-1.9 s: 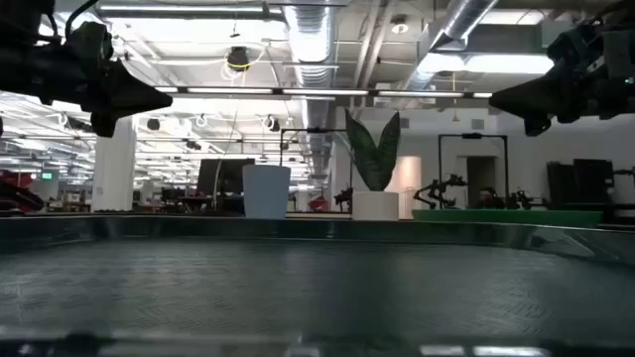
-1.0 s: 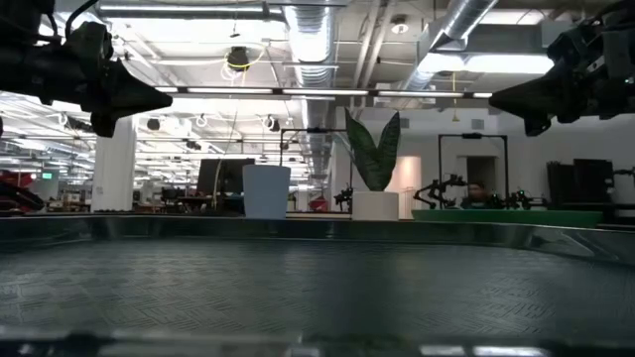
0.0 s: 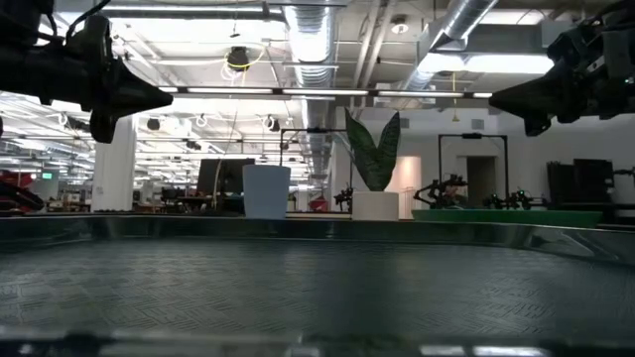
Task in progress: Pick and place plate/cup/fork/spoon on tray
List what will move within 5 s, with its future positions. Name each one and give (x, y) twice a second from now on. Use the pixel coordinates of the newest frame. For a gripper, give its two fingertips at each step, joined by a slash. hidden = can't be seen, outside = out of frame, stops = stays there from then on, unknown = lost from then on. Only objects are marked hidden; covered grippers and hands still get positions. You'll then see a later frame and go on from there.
light blue cup: (266, 191) (266, 191) (266, 191) (266, 191) (266, 191) (266, 191) (261, 191) (256, 190) (238, 130) (198, 79) (160, 125)
robot's left gripper: (173, 102)/(173, 102) (174, 96)/(174, 96) (172, 62)/(171, 53) (164, 30)/outside (202, 23)/outside (223, 92)/(235, 80) (258, 164)/(259, 166) (252, 173)/(252, 175) (256, 127)/(256, 127) (189, 20)/(189, 20) (146, 92)/(146, 92)
robot's right gripper: (494, 101)/(491, 105) (494, 101)/(491, 105) (488, 99)/(487, 108) (492, 47)/(490, 56) (476, 54)/(480, 62) (458, 117)/(472, 128) (451, 106)/(464, 119) (448, 103)/(461, 117) stops

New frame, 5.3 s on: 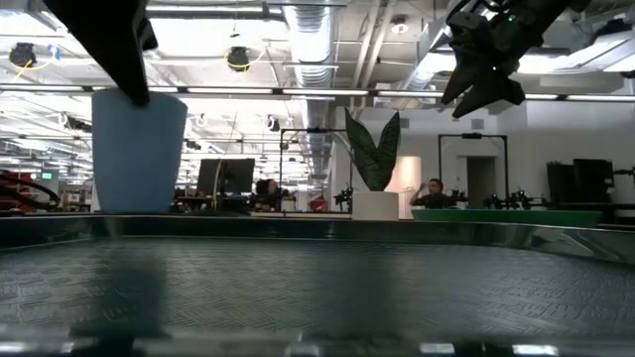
light blue cup: (138, 152) (137, 182) stops
fork with orange handle: hidden hidden hidden hidden hidden hidden (488, 165) (455, 105) hidden hidden hidden
robot's left gripper: (144, 108)/(144, 108) (143, 143)/(143, 143) (150, 145)/(148, 143) (145, 131)/(145, 116) (178, 58)/(193, 23) (182, 56)/(198, 23) (182, 57)/(198, 24) (213, 42)/(234, 0) (298, 18)/outside outside outside
robot's right gripper: (445, 102)/(457, 115) (445, 103)/(457, 116) (463, 119)/(479, 129) (486, 156)/(508, 162) (471, 205)/(492, 205) (480, 223)/(488, 223) (471, 186)/(471, 186) (451, 112)/(451, 112) (417, 14)/(417, 14) outside outside

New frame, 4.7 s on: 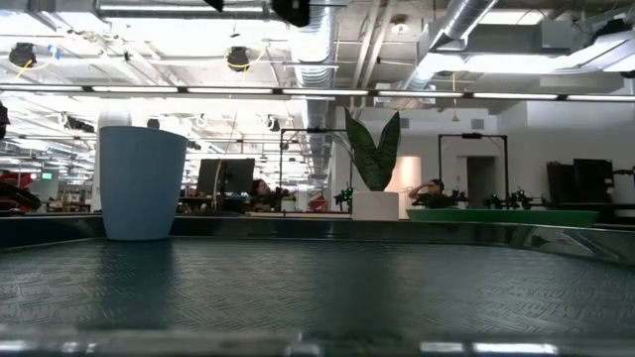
fork with orange handle: hidden hidden hidden hidden hidden hidden (374, 17) (440, 71) (503, 125) (536, 120) (539, 140)
robot's left gripper: outside outside outside outside outside (359, 20)/(359, 20) outside (462, 82)/(462, 82) (489, 172)/(489, 172) (531, 132)/(531, 132) (535, 168)/(535, 168)

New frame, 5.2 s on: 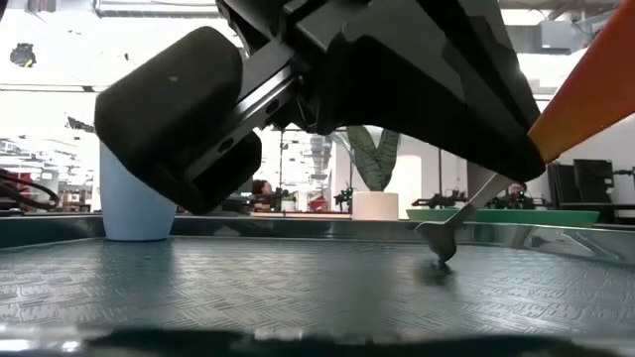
fork with orange handle: (538, 146) (531, 255) (530, 277) stops
green plate: (502, 217) (502, 217) (502, 217) (502, 217) (502, 217) (502, 217) (482, 216) stops
robot's left gripper: (535, 173)/(535, 173) (516, 197)/(540, 168) (547, 146)/(598, 88) outside outside outside outside outside outside outside outside
robot's right gripper: outside outside outside (510, 70)/(534, 77) (483, 144)/(507, 148) (492, 199)/(515, 205) (488, 224)/(502, 227) (475, 198)/(476, 198) (450, 23)/(450, 23) outside outside

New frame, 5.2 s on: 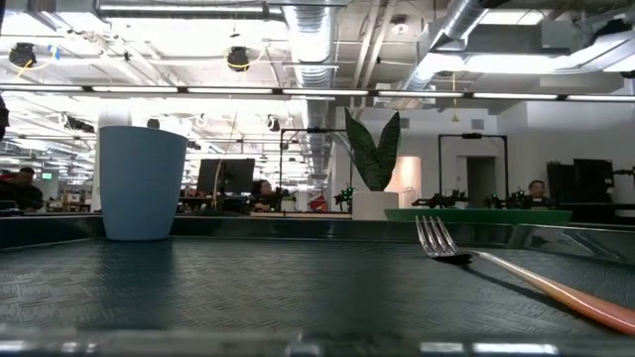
metal spoon: hidden hidden hidden hidden hidden hidden (434, 22) (507, 31) (584, 94) (593, 166) (580, 178)
robot's left gripper: outside outside outside outside outside outside (373, 20)/(373, 20) (427, 30)/(427, 30) (511, 95)/(511, 95) (527, 139)/(527, 139) (515, 146)/(515, 146)

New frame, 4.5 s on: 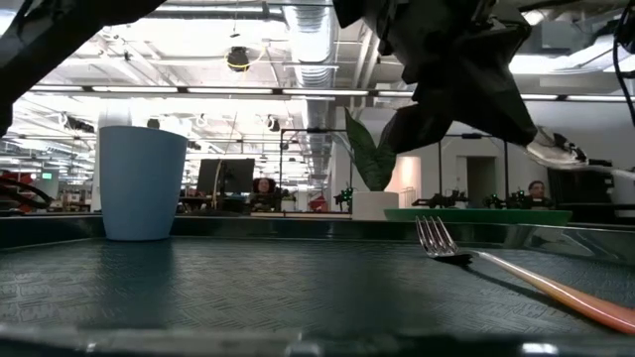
metal spoon: (593, 166) (580, 178) (570, 206) (572, 216) (574, 226) (578, 240) (582, 257) stops
robot's left gripper: (527, 139)/(527, 139) (515, 146)/(515, 146) (503, 162)/(503, 162) (510, 196)/(510, 196) (510, 193)/(512, 191) (512, 195)/(528, 182) (512, 197)/(533, 179) (501, 193)/(525, 175) (464, 129)/(482, 113) (391, 47)/(404, 34) outside
robot's right gripper: outside outside outside outside outside outside outside outside outside (606, 71)/(633, 114) (516, 127)/(547, 151)

